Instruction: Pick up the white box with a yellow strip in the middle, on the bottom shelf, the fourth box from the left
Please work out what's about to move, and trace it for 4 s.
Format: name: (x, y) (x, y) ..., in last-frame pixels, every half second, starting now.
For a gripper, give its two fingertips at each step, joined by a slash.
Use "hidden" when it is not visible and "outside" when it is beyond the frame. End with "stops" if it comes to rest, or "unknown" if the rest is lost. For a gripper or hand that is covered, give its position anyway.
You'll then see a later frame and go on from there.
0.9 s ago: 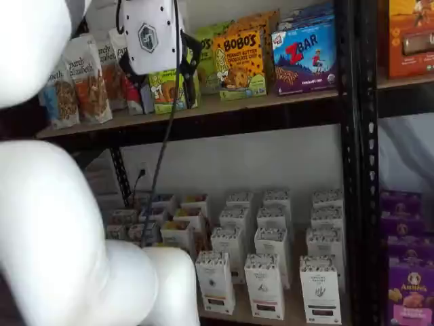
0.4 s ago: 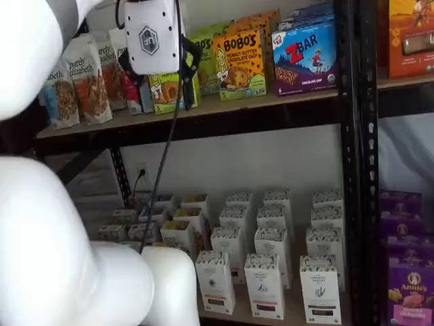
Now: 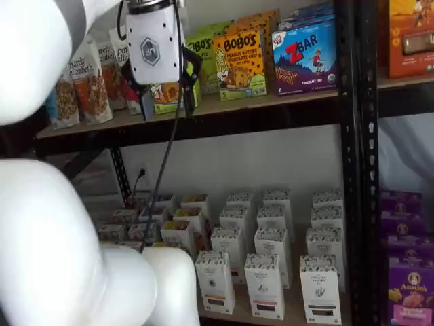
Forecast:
gripper: (149, 112)/(188, 110) (155, 137)/(191, 134) (157, 167)/(190, 163) (151, 190)/(182, 190) (151, 206)/(180, 205) (156, 215)/(182, 215) (165, 219)/(190, 221) (170, 228)/(194, 229) (171, 242)/(195, 244)

